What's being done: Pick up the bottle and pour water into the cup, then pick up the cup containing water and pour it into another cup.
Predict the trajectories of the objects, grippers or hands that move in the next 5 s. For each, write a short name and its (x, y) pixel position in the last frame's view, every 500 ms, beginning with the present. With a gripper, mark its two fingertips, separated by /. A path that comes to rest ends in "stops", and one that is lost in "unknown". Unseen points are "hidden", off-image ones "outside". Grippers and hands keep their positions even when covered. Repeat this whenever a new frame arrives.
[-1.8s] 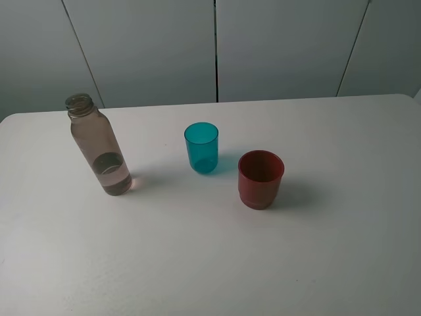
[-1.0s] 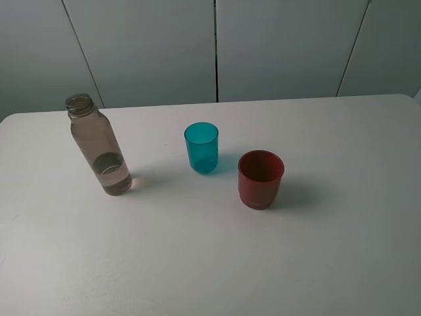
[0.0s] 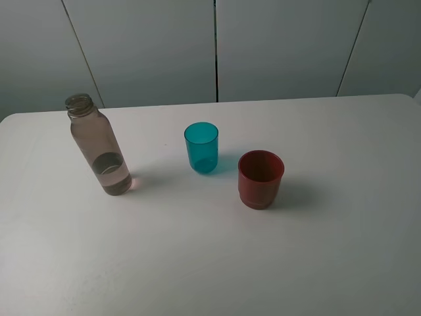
black robot gripper: outside (24, 174)/(0, 165) (59, 175)/(11, 165) (66, 180)/(20, 168) (76, 185)/(32, 172) (88, 183)/(47, 171) (93, 174)/(54, 162) (99, 165)/(61, 153) (105, 155)/(66, 142) (108, 156)/(72, 140) (113, 162)/(79, 144)

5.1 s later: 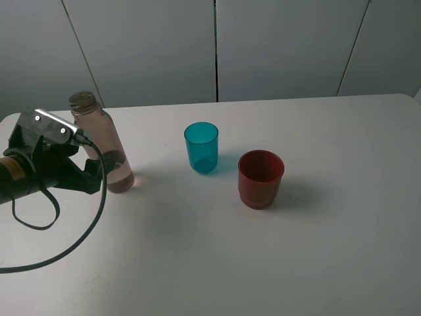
translucent brown bottle: (103, 143) (103, 143) (103, 143) (103, 143) (103, 143) (103, 143) (105, 141) (107, 139) (115, 126) (123, 107) (132, 87)
black robot gripper: (114, 163)/(80, 145) (116, 160)/(81, 143) (119, 150)/(84, 135) (124, 151)/(89, 135) (126, 140)/(92, 128) (128, 137)/(97, 126) (130, 138)/(101, 126) (130, 135)/(103, 124) (138, 123)/(111, 111) (146, 106)/(120, 93) (155, 90)/(128, 75)

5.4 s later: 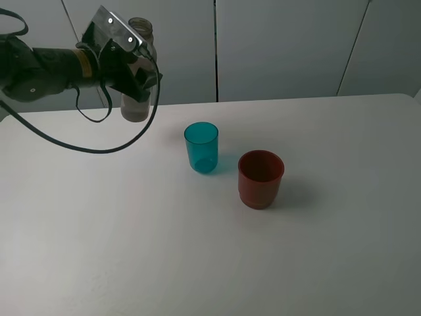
translucent brown bottle: (138, 71) (158, 71) (161, 75) (157, 79) (157, 80) (158, 82) (157, 84) (157, 86) (157, 88) (158, 90) (161, 93)
black robot gripper: (161, 76)/(135, 60) (180, 80)/(156, 61) (182, 87)/(162, 64) (175, 94)/(161, 67) (173, 95)/(166, 67) (171, 97)/(168, 68) (168, 98)/(171, 70) (166, 100)/(172, 72) (164, 103)/(173, 74) (164, 104)/(175, 77) (165, 106)/(179, 81)

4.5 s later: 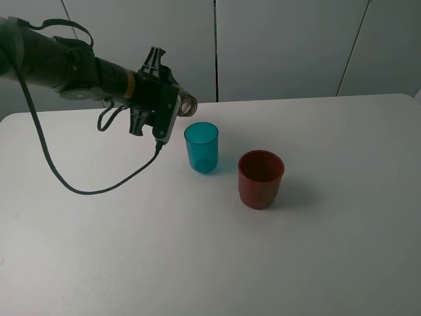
translucent brown bottle: (158, 90) (161, 92) (164, 95) (164, 90) (166, 85) (167, 84) (166, 84) (165, 83) (163, 81) stops
black robot gripper: (164, 104)/(175, 77) (165, 106)/(179, 81) (166, 107)/(182, 84) (167, 103)/(183, 80) (168, 98)/(185, 75) (168, 97)/(186, 76) (168, 97)/(185, 76) (166, 96)/(185, 75) (163, 94)/(184, 74) stops

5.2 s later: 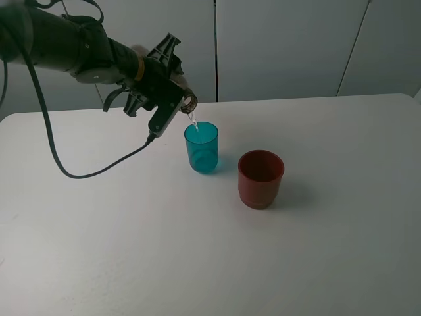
translucent brown bottle: (162, 76) (160, 76) (160, 74) (161, 72) (161, 70) (162, 69) (162, 68) (165, 68) (167, 69) (171, 58) (172, 54)
black robot gripper: (161, 89)/(182, 70) (159, 89)/(181, 72) (159, 86)/(182, 69) (159, 85)/(183, 68) (160, 83)/(183, 68) (160, 81)/(184, 67) (160, 80)/(185, 66) (163, 80)/(188, 68) (165, 81)/(191, 69) (169, 69)/(195, 59) (170, 65)/(197, 55)

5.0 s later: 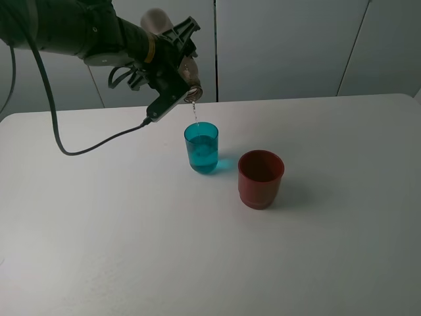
translucent brown bottle: (172, 54) (174, 52) (176, 52) (176, 60) (176, 72) (177, 75) (182, 76) (187, 77) (185, 82) (183, 86) (182, 86)
black robot gripper: (170, 65)/(197, 55) (172, 63)/(200, 54) (174, 62)/(201, 53) (177, 73)/(200, 56) (187, 88)/(191, 62) (196, 88)/(178, 62) (201, 83)/(180, 64) (206, 79)/(182, 65) (204, 83)/(179, 71) (202, 86)/(177, 75) (201, 87)/(176, 76)

